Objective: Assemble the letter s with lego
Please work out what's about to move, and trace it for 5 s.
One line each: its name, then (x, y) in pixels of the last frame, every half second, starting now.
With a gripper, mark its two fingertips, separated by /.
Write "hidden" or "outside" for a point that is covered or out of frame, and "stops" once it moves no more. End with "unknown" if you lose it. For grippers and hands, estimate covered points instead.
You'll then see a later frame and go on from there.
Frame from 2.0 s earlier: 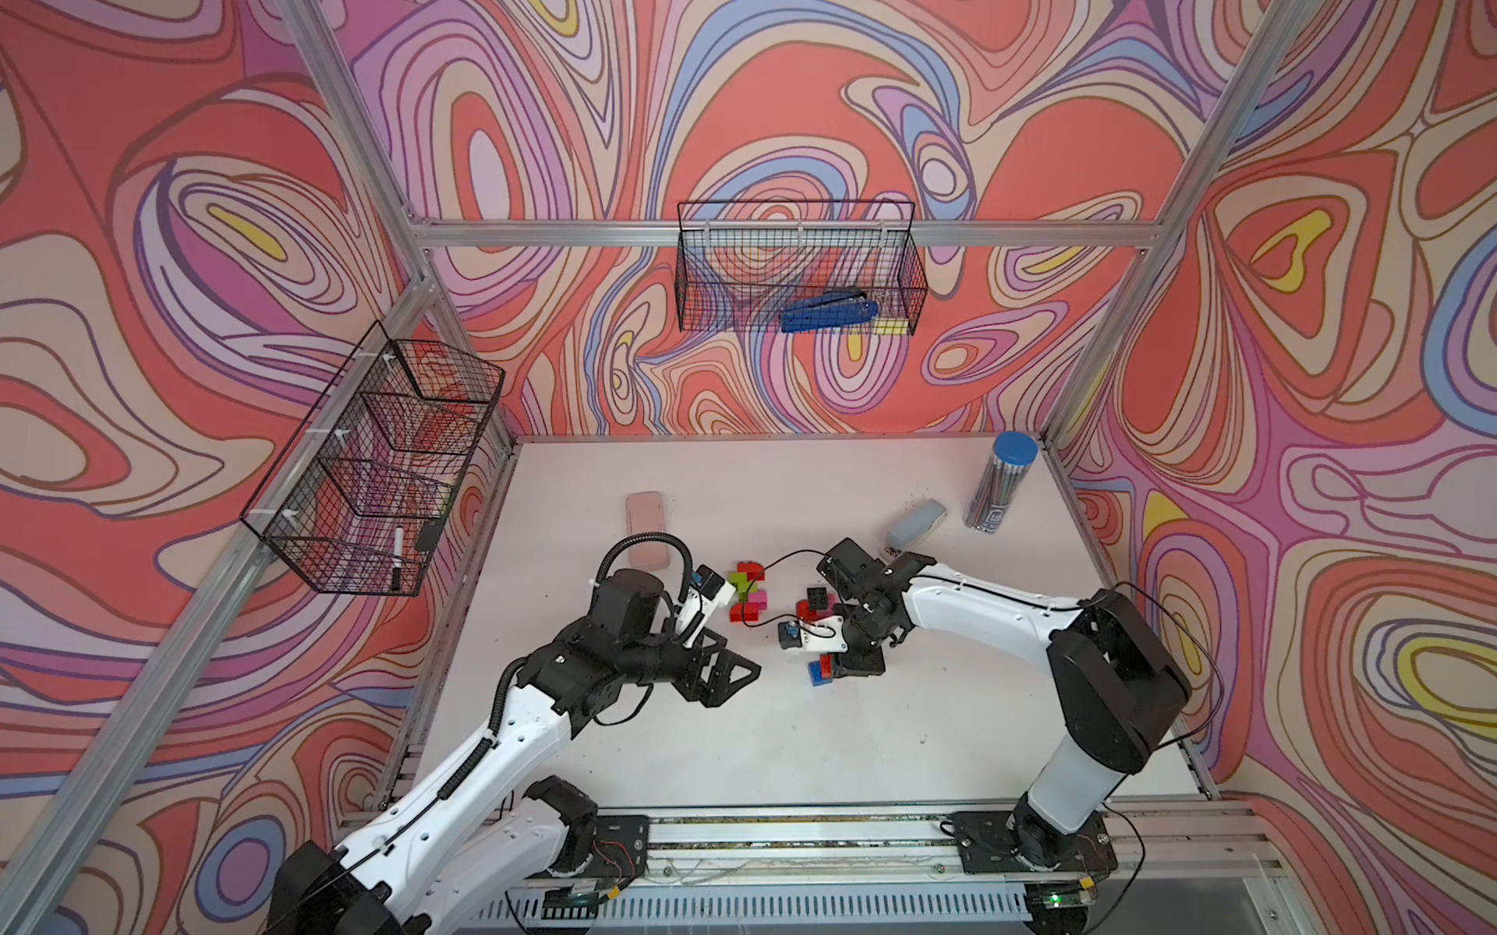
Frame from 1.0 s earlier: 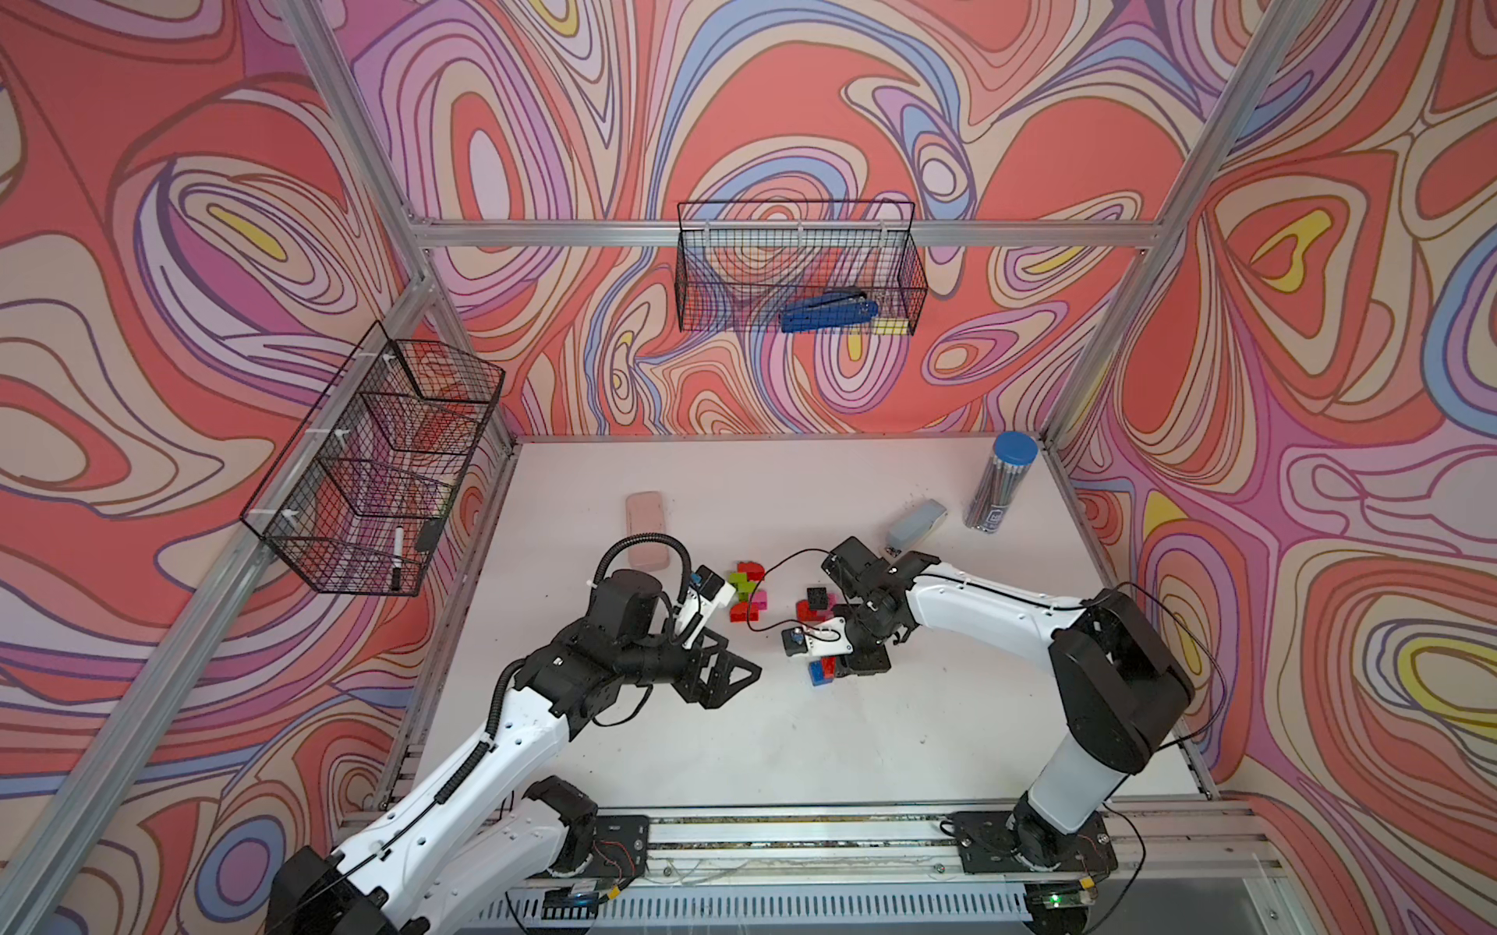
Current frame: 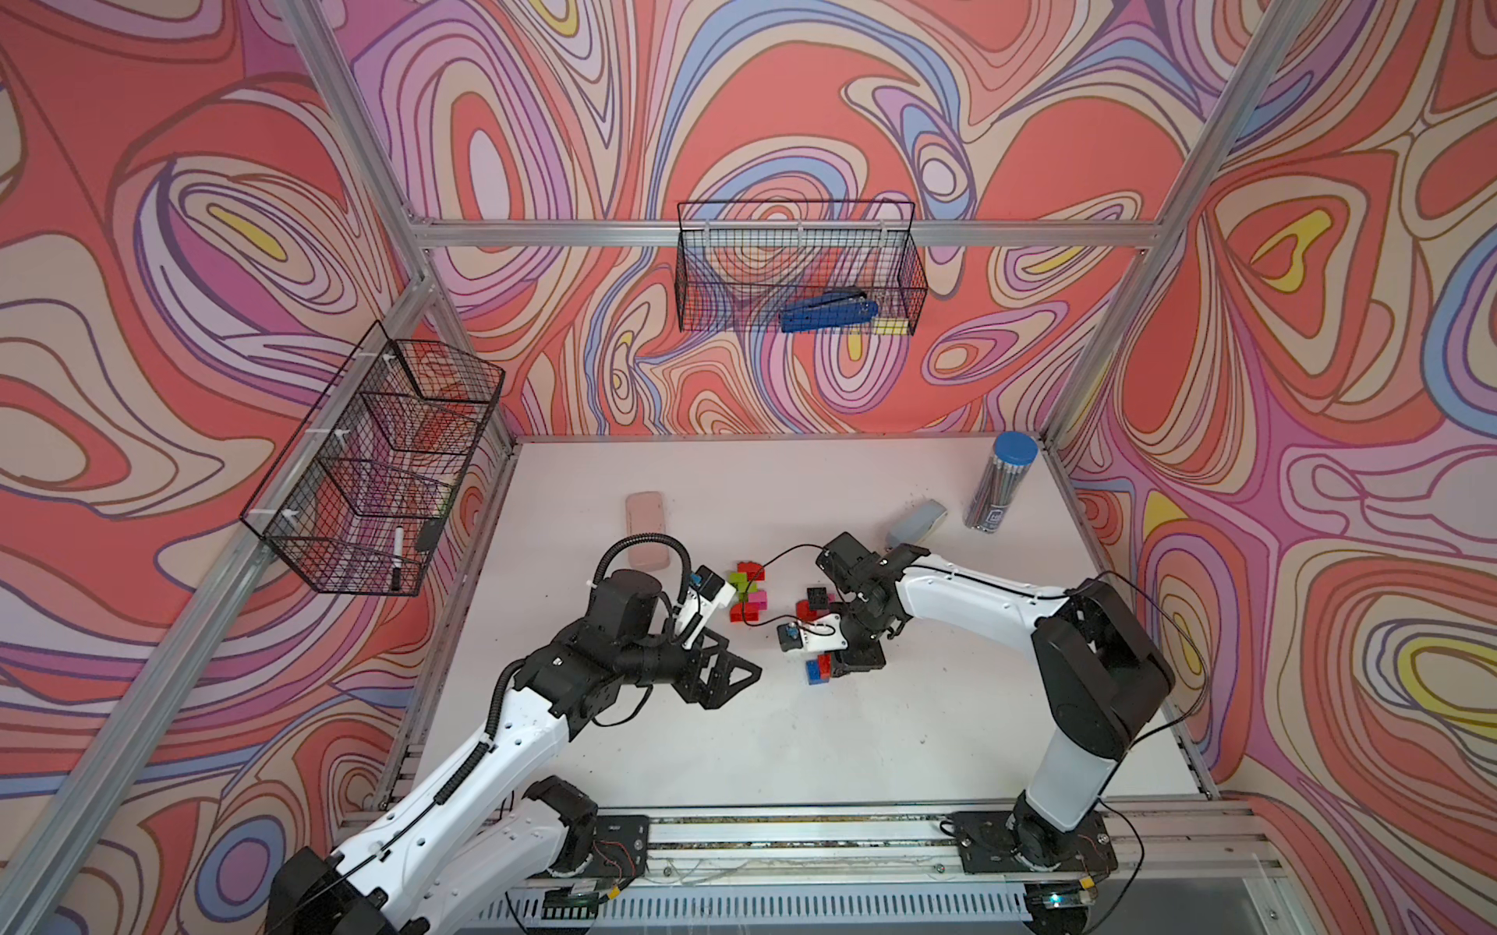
red and blue lego piece: (823, 666) (821, 669) (826, 669) (826, 669) (826, 669) (826, 669) (826, 669) (824, 638) (821, 605) (821, 594) (820, 592)
robot's left gripper: (728, 645)/(759, 673) (728, 645)/(759, 674) (751, 641)/(778, 676) (793, 649)/(813, 690) (811, 650)/(827, 690) (819, 657)/(830, 687) (816, 663)/(823, 682) (808, 650)/(813, 671) (811, 599)/(814, 620) (818, 585)/(819, 604) (816, 584)/(818, 602)
robot's right gripper: (835, 675)/(830, 656) (826, 674)/(819, 640) (834, 653)/(844, 614) (856, 623)/(894, 599) (867, 632)/(906, 628) (873, 633)/(908, 633) (874, 633)/(908, 634) (869, 629)/(898, 635) (849, 623)/(866, 636) (835, 609)/(848, 624) (827, 604)/(837, 619)

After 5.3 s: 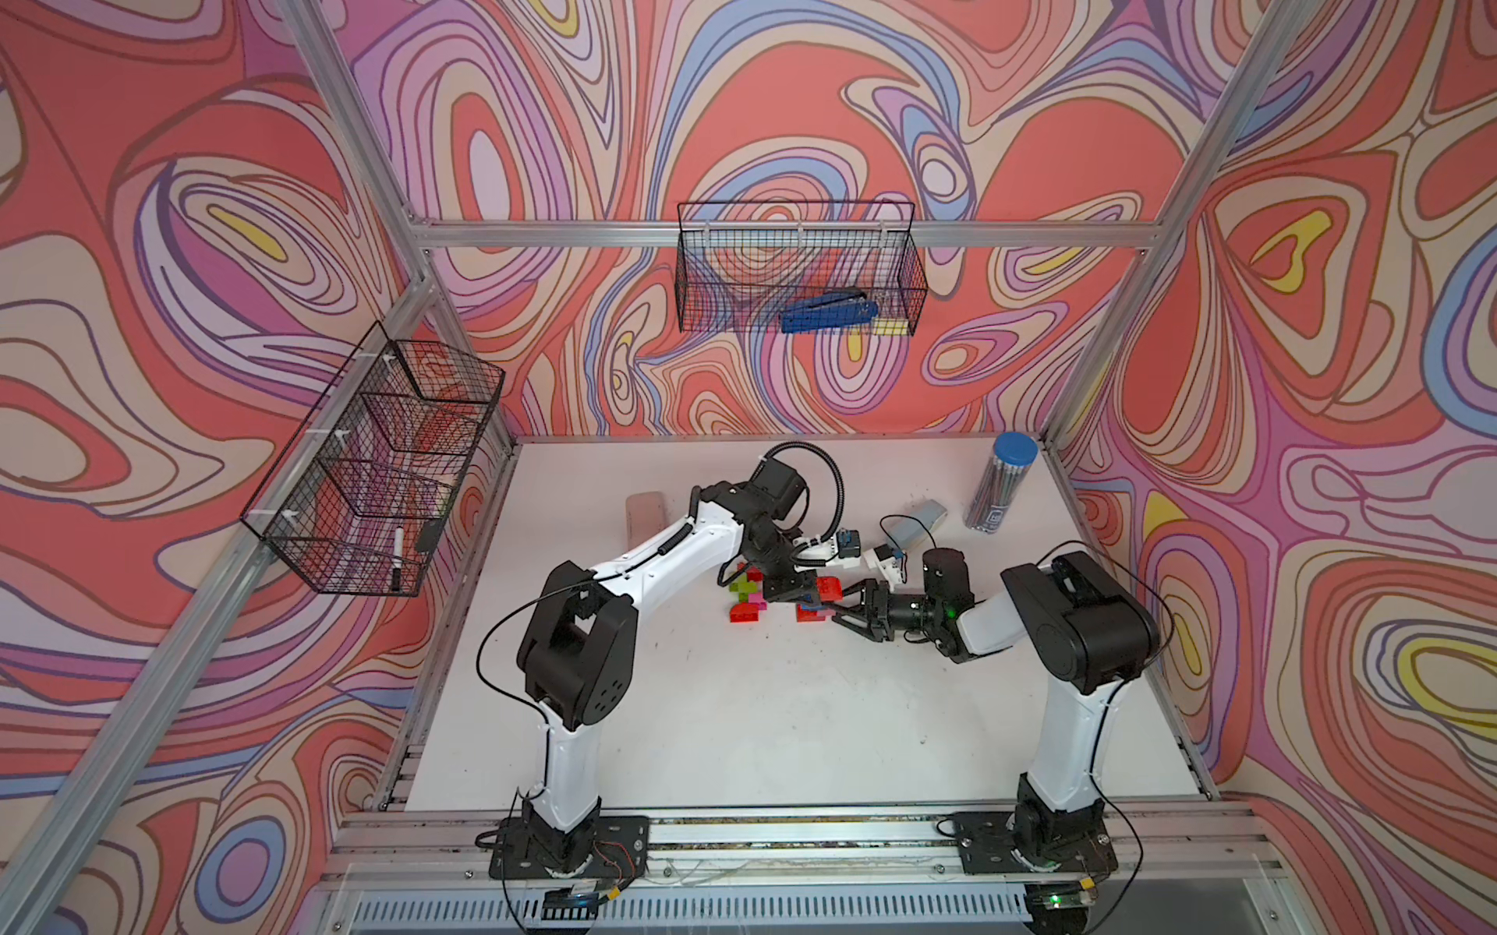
robot's right gripper: (825, 601)/(833, 616) (824, 598)/(831, 613) (824, 598)/(830, 611) (824, 599)/(830, 611) (824, 599)/(831, 611) (824, 599)/(830, 611) (824, 599)/(831, 611) (826, 599)/(832, 613) (830, 601)/(836, 616) (837, 608)/(846, 621) (849, 604)/(863, 598)

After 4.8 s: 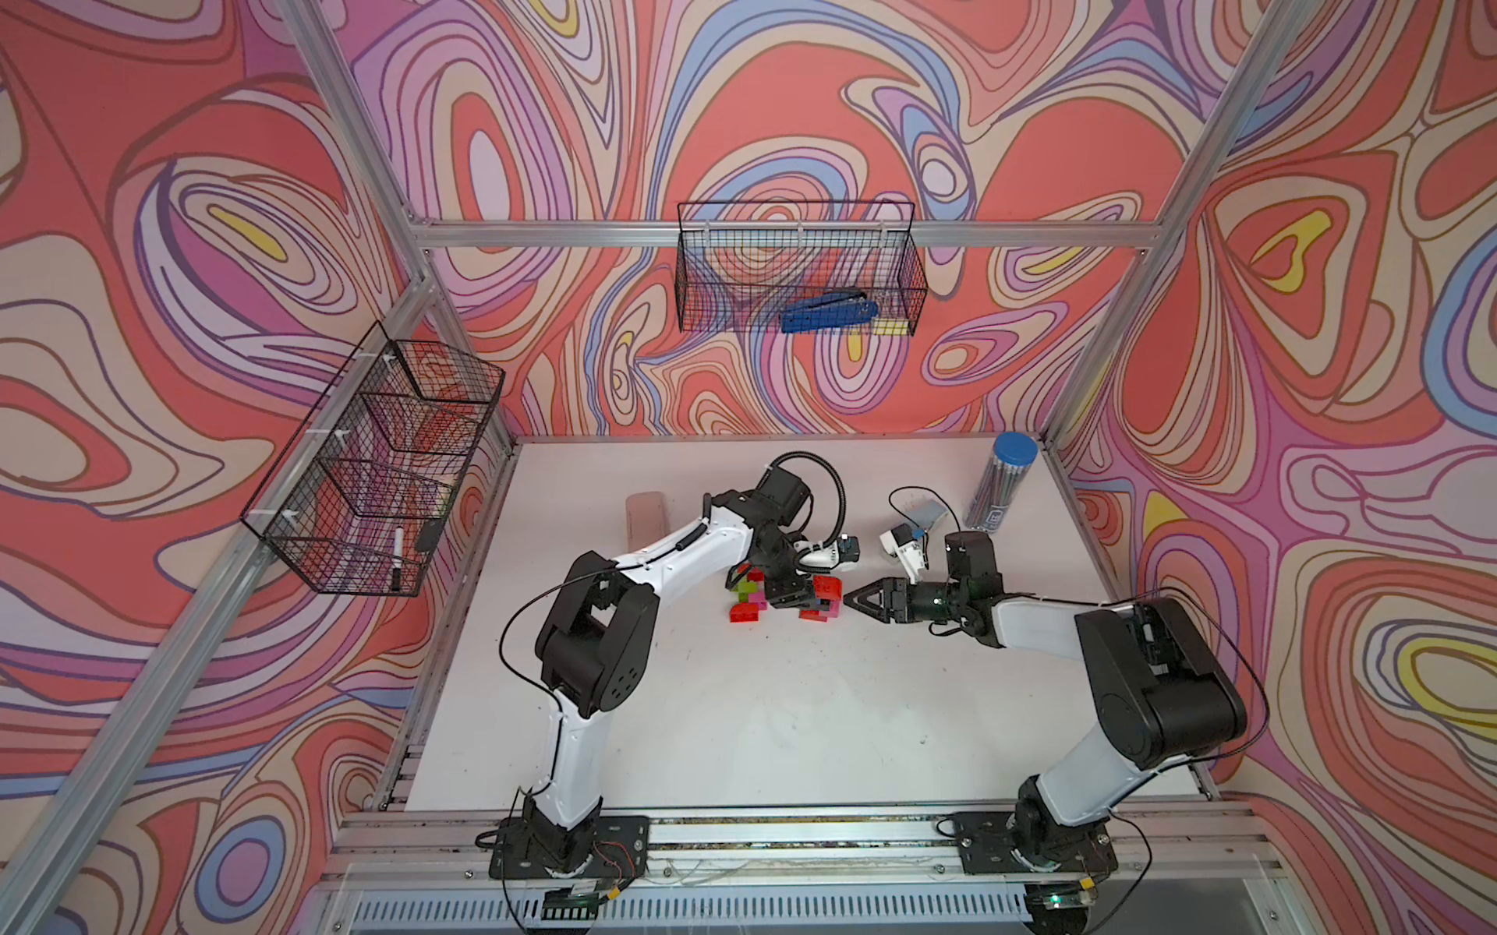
robot's left gripper: (809, 574)/(812, 606) (800, 557)/(806, 595) (787, 557)/(795, 599) (780, 564)/(789, 606) stops
robot's right gripper: (845, 599)/(858, 599) (842, 608)/(857, 591) (817, 614)/(832, 592) (814, 612)/(827, 590) (816, 614)/(831, 590) (814, 622)/(828, 599) (821, 632)/(838, 609) (813, 617)/(834, 591) (805, 623)/(817, 601) stops

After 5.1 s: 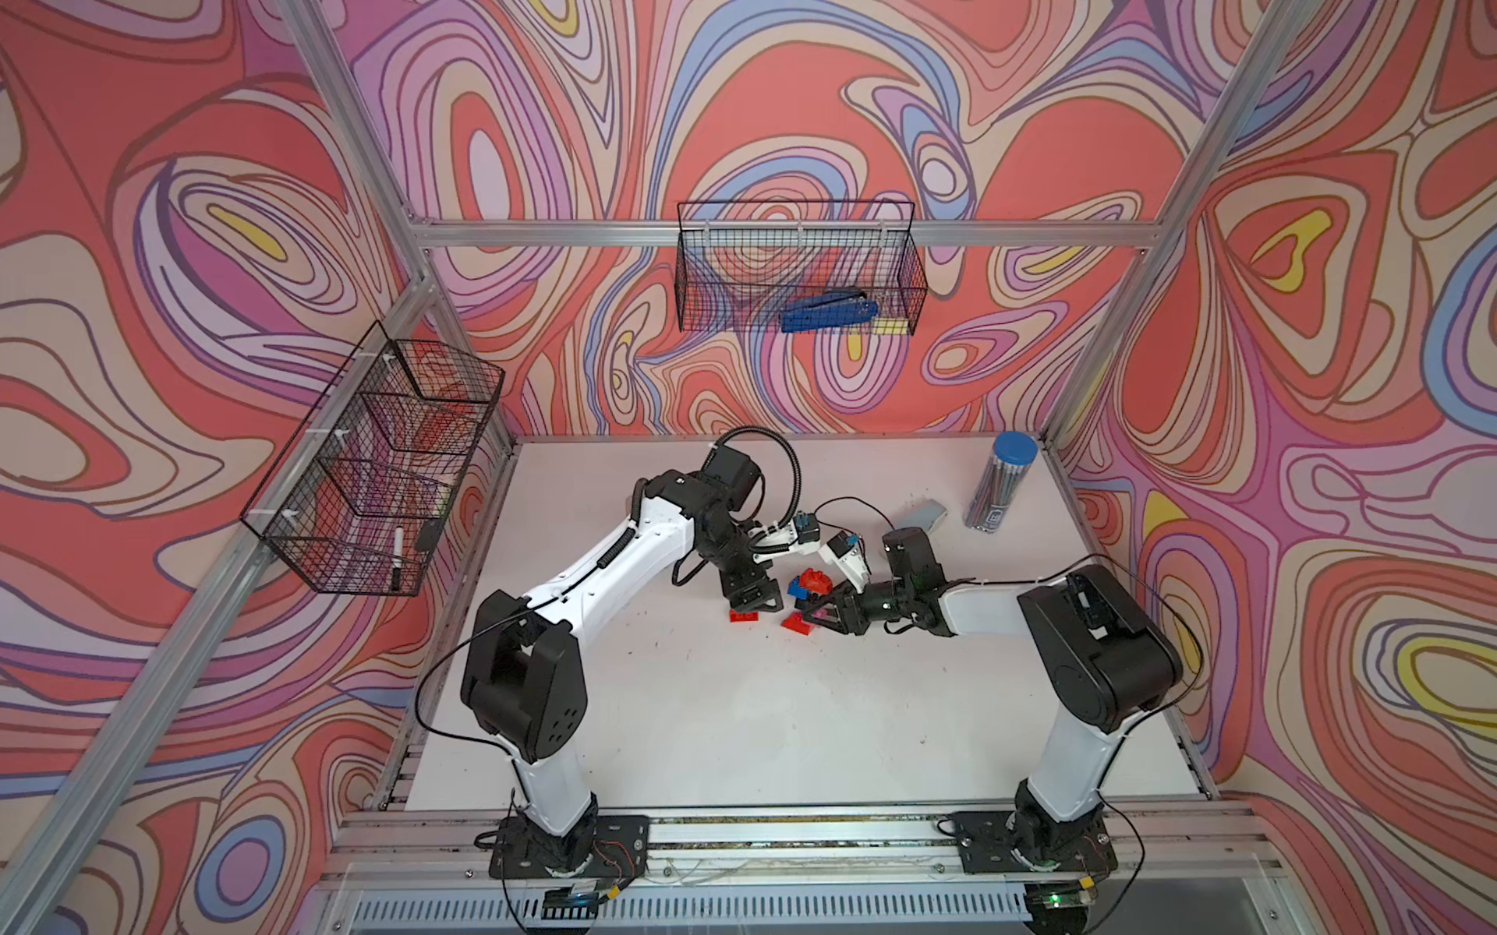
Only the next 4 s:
robot's left gripper: (770, 568)/(780, 608) (768, 565)/(778, 605) (766, 563)/(777, 604) (765, 562)/(775, 602) (764, 562)/(775, 602) (748, 554)/(766, 593) (620, 569)/(671, 579) (591, 558)/(649, 561) (591, 563)/(648, 568)
robot's right gripper: (804, 615)/(810, 608) (807, 605)/(812, 604) (806, 603)/(811, 605) (803, 597)/(810, 601) (805, 588)/(818, 593) (820, 585)/(843, 586) (882, 562)/(929, 551) (908, 558)/(960, 550) (931, 549)/(983, 543)

